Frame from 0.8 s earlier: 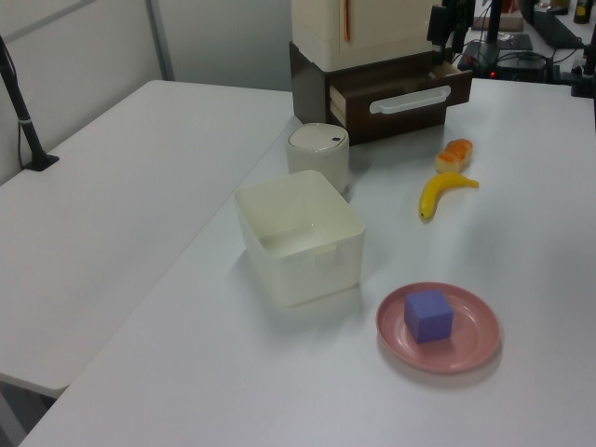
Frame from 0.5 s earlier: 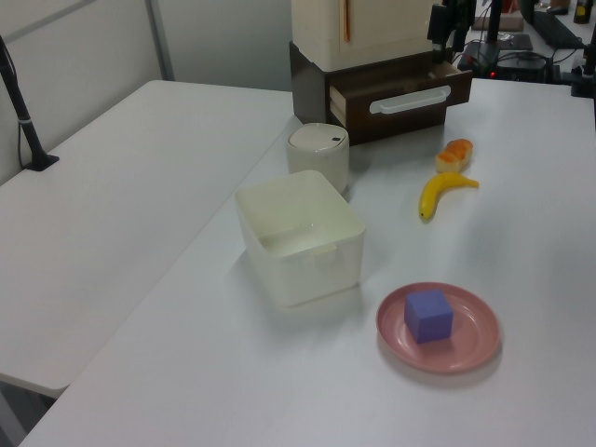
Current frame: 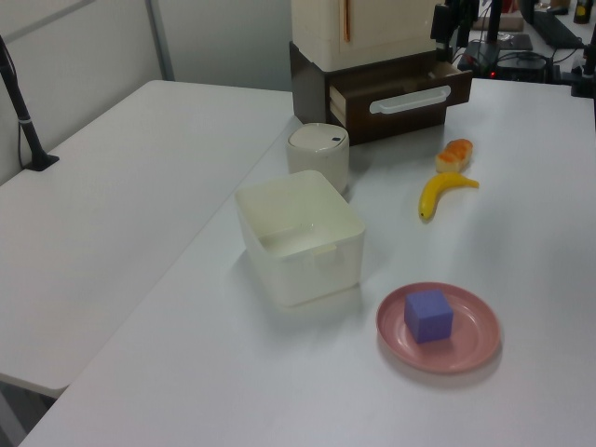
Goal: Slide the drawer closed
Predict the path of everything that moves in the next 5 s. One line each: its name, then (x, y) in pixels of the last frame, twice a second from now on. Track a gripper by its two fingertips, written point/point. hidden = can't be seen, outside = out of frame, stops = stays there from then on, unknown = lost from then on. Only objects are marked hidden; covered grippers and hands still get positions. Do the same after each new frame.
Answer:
brown drawer with white handle: (398, 93) (398, 93) (398, 93) (398, 93) (398, 93) (398, 93) (398, 93) (396, 91) (391, 86) (383, 80) (380, 78)
gripper: (461, 46)/(441, 59) (461, 47)/(442, 60) (458, 52)/(445, 61) (453, 71)/(453, 71) (443, 94)/(443, 95) (431, 118)/(430, 118) (433, 134)/(433, 134) (431, 124)/(430, 124) (425, 115)/(425, 115) (414, 101)/(413, 101) (410, 102)/(409, 102)

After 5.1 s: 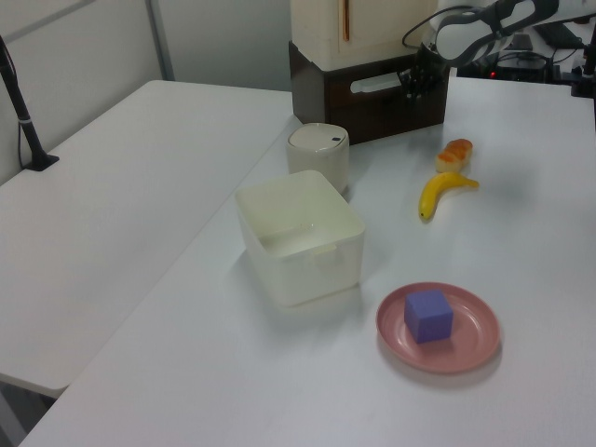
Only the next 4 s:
gripper: (409, 101)/(409, 101) (406, 94)/(406, 94) (409, 101)/(409, 101) (441, 83)/(441, 83) (446, 64)/(445, 65) (450, 36)/(432, 46) (451, 32)/(430, 43) (442, 45)/(422, 57) (450, 50)/(435, 63)

